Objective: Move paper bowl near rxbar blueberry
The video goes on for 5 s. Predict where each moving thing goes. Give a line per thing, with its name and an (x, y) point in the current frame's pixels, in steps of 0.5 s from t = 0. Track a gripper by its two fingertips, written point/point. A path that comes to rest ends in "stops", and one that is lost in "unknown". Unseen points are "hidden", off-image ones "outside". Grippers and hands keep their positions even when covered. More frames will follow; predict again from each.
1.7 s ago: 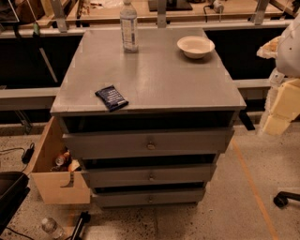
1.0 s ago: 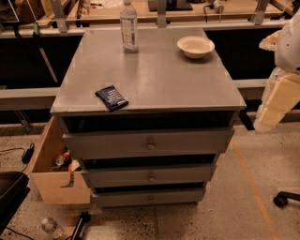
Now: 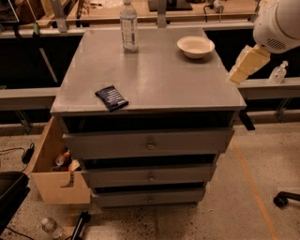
robot gripper with yellow fingers: (230, 83)/(261, 3) (226, 77)/(259, 1) (219, 72)/(249, 0) (212, 68)/(239, 2) (210, 67)/(236, 6) (207, 66)/(234, 11) (204, 66)/(229, 13) (199, 68)/(221, 15) (195, 68)/(210, 22) (196, 53)/(201, 36) (195, 47)/(197, 40)

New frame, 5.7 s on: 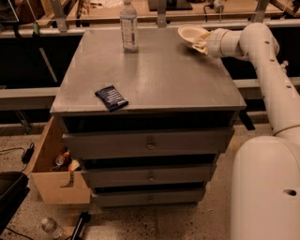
white paper bowl: (195, 37) (193, 31) (185, 30) (178, 29) (165, 39) (159, 62) (154, 86) (154, 82) (154, 80) (154, 79) (152, 81)
robot gripper with yellow fingers: (192, 45)/(194, 40) (192, 41)/(193, 35) (188, 42)/(189, 34) (183, 42)/(185, 34) (175, 53)/(175, 42) (170, 73)/(170, 62) (164, 96)/(163, 86) (160, 101)/(158, 92) (159, 103)/(157, 94) (158, 103)/(156, 92) (157, 103)/(154, 76)

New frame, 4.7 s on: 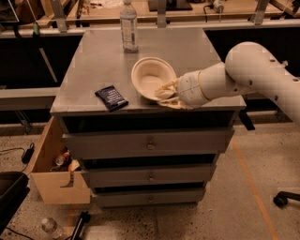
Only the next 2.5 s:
robot gripper with yellow fingers: (157, 103)/(156, 91) (164, 117)/(156, 72) (169, 129)/(156, 70) (172, 119)/(161, 69) (187, 94)/(181, 62) (201, 68)/(201, 54)

